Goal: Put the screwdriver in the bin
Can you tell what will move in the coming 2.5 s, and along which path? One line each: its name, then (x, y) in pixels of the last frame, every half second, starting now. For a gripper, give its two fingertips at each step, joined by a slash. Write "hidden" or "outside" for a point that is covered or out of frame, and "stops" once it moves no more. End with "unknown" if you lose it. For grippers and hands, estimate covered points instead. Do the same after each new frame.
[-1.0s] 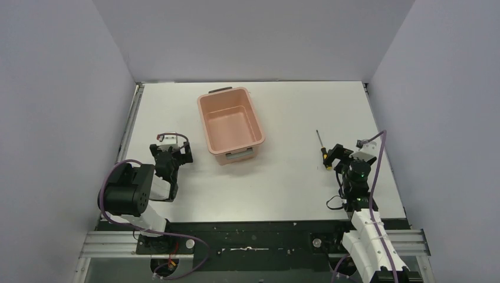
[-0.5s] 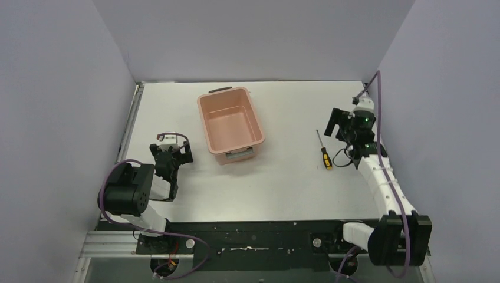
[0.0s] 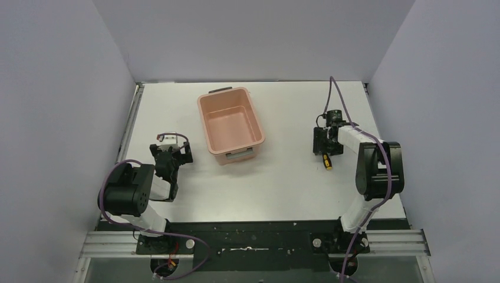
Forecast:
screwdriver with yellow and black handle: (323, 151) (323, 118) (264, 114) (235, 116) (233, 125) (232, 134)
right gripper: (320, 153)/(327, 152) (320, 120)/(327, 119) (261, 116)/(268, 115) (230, 116)/(240, 114) (223, 118)/(244, 112) (216, 119)/(248, 111)

